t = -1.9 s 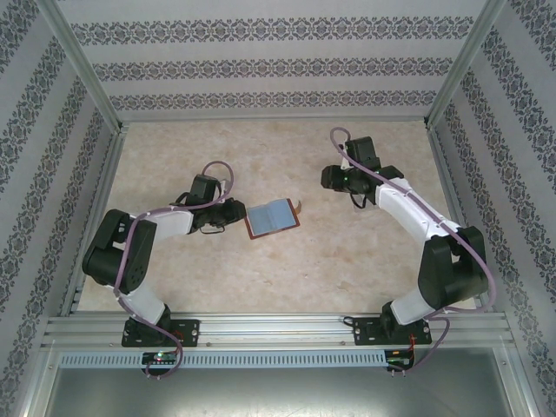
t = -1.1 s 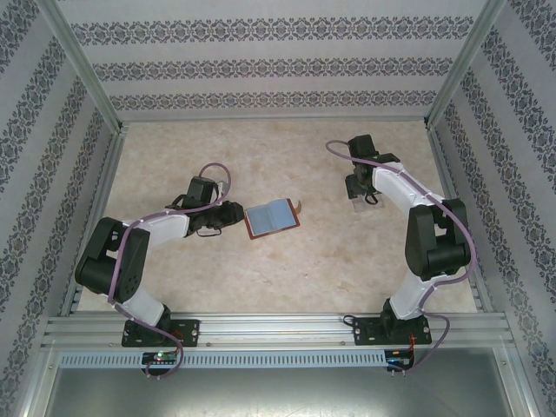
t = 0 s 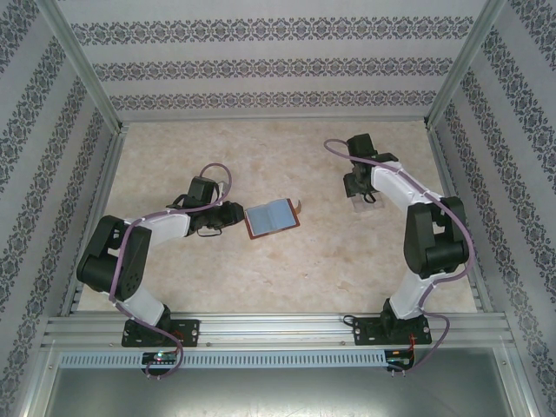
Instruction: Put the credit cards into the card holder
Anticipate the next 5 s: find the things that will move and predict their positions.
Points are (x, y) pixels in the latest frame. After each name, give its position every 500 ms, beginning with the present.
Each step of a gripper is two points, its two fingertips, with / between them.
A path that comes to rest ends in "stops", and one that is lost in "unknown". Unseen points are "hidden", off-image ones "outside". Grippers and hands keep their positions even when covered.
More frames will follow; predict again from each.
clear plastic card stand: (366, 191) (366, 191) (370, 190) (375, 190) (377, 190) stops
robot's right gripper: (356, 189)/(376, 185) (362, 188)/(382, 184) (367, 187)/(381, 184) (369, 185)/(380, 183) (373, 184)/(373, 184) (366, 185)/(378, 182) (370, 188)/(379, 185) (373, 186)/(380, 185) (376, 185)/(377, 185) stops

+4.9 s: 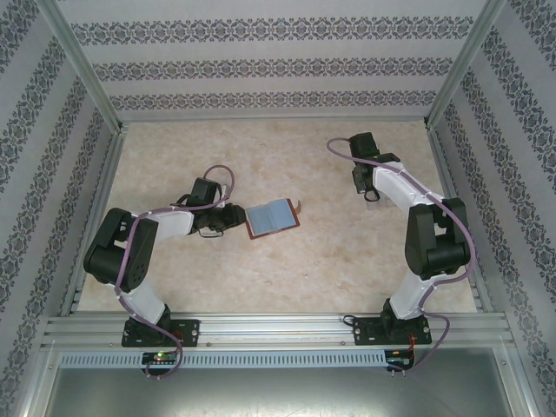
robot's left gripper: (239, 221)/(246, 219) (240, 222)/(246, 219) (240, 220)/(247, 217) (241, 219)/(247, 217) (241, 219)/(247, 217) (241, 219)/(247, 217) (241, 219)/(247, 217) (239, 216)/(246, 214) (233, 198)/(245, 193) (232, 198)/(243, 186) (241, 197)/(247, 186)
robot's right gripper: (378, 181)/(378, 181) (369, 185)/(381, 183) (371, 185)/(385, 182) (376, 185)/(389, 183) (378, 184)/(393, 182) (382, 180)/(392, 179) (385, 181)/(385, 181) (383, 171)/(383, 171) (326, 177)/(326, 177) (280, 203)/(280, 203) (267, 204)/(267, 204)

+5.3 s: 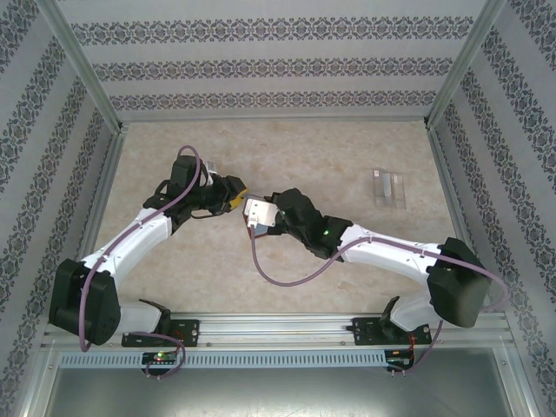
blue credit card: (256, 197) (258, 193) (266, 203) (277, 211) (280, 215) (279, 216) (282, 206) (281, 204) (276, 210) (269, 217) (264, 221)
robot's left gripper: (244, 196)/(248, 189) (248, 190)/(248, 190) (257, 197)/(257, 196) (271, 201)/(271, 201) (276, 206)/(276, 206) (275, 206)/(275, 206) (244, 194)/(259, 194) (233, 225)/(249, 222) (238, 228)/(252, 225) (240, 228)/(248, 226) (240, 228)/(247, 226)
robot's right gripper: (263, 203)/(263, 203) (259, 206)/(263, 193) (295, 190)/(321, 170) (288, 204)/(294, 196) (285, 210)/(286, 207) (285, 214)/(285, 214) (291, 203)/(291, 203) (286, 203)/(286, 203) (282, 210)/(282, 210) (275, 215)/(275, 215) (270, 220)/(270, 220)

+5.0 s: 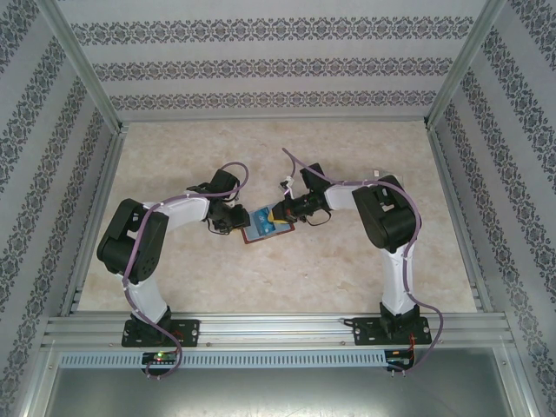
robot's right gripper: (270, 220)/(270, 220) (264, 223)/(264, 223) (266, 223)/(270, 224) (266, 227)/(267, 227) (261, 228)/(261, 228) (264, 221)/(267, 221) (267, 226)/(268, 226) (266, 226)/(266, 226) (268, 224)/(273, 223) (280, 228)/(291, 229) (279, 229)/(289, 230)

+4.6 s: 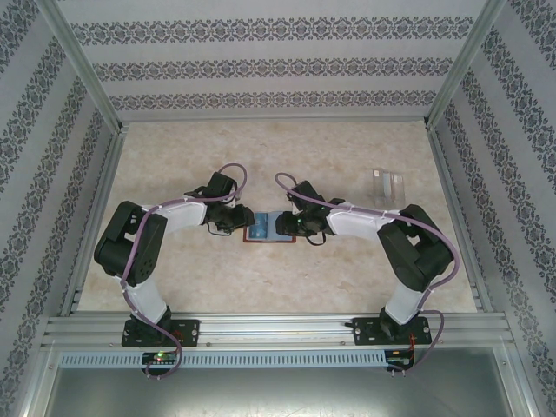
clear plastic card stand: (389, 189) (389, 189) (389, 189) (389, 189) (389, 189) (389, 189) hidden (391, 189) (395, 189) (399, 189) (403, 190)
robot's left gripper: (244, 226)/(252, 223) (244, 226)/(251, 224) (244, 227)/(252, 224) (234, 225)/(241, 220) (227, 218)/(236, 212) (237, 222)/(249, 219) (236, 223)/(249, 221) (238, 221)/(251, 219) stops
robot's right gripper: (280, 229)/(291, 229) (278, 230)/(286, 230) (271, 228)/(279, 229) (253, 223)/(262, 223) (251, 220)/(261, 219) (327, 181)/(344, 184) (378, 189)/(403, 191) (384, 183)/(406, 184) (384, 187)/(404, 187) (395, 184)/(409, 184) (403, 184)/(404, 184)

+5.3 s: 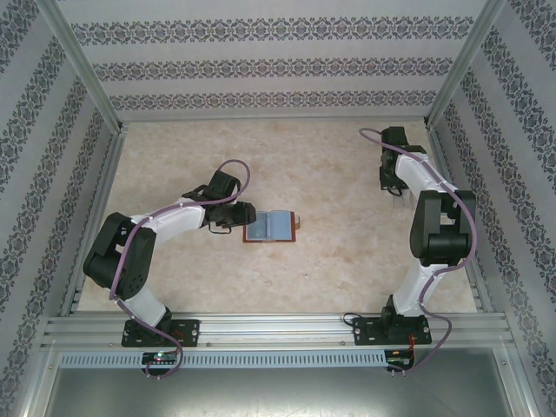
blue credit card: hidden hidden (334, 168) (304, 168) (288, 171) (290, 176) (283, 179) (281, 181) (283, 186) (283, 199) (280, 216)
robot's left gripper: (240, 220)/(253, 218) (240, 213)/(253, 211) (250, 197)/(263, 194) (273, 186)/(280, 182) (275, 184)/(280, 180) (270, 187)/(276, 183) (273, 180)/(277, 177) (276, 177)/(276, 177) (278, 184)/(278, 184) (279, 189)/(280, 188) (254, 209)/(264, 205)
robot's right gripper: (402, 184)/(402, 184) (397, 169)/(397, 169) (341, 172)/(341, 172) (302, 175)/(302, 175) (297, 174)/(297, 174) (301, 180)/(301, 180) (294, 184)/(294, 184) (289, 185)/(290, 187) (291, 184)/(293, 186) (289, 192)/(289, 192) (287, 213)/(287, 213)

